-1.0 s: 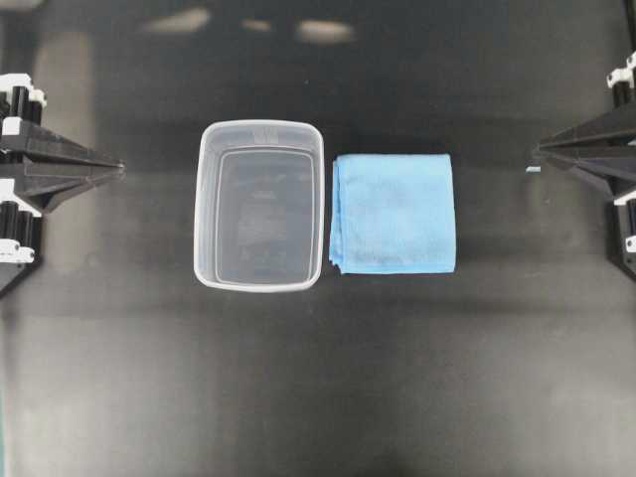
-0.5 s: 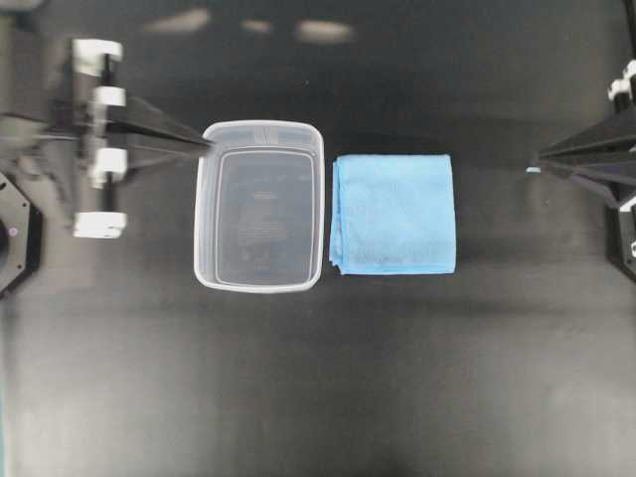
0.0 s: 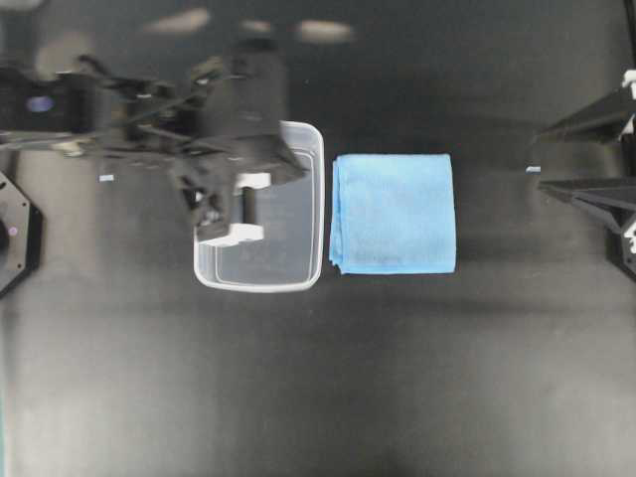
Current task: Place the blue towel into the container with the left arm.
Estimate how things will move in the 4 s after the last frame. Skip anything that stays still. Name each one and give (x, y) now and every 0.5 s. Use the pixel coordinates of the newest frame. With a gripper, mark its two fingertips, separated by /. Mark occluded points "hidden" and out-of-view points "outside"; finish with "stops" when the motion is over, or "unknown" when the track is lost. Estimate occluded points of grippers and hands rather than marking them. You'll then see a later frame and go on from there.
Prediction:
blue towel: (394, 214) (394, 214) (394, 214) (398, 214) (408, 216) (375, 215) (310, 212) (259, 209) (266, 208)
robot's left gripper: (305, 165)/(305, 172) (381, 143)/(385, 217) (397, 165)/(401, 229) (389, 183)/(392, 242) (395, 212)/(396, 221) (392, 174)/(393, 184) (272, 180)/(272, 191) (241, 188)/(241, 198) (252, 183)/(253, 199)
robot's right gripper: (546, 191)/(540, 124) (589, 183)/(580, 107) (625, 179)/(615, 100) (622, 177)/(613, 99) (622, 172)/(614, 95) (629, 169)/(621, 91) outside/(629, 85) stops

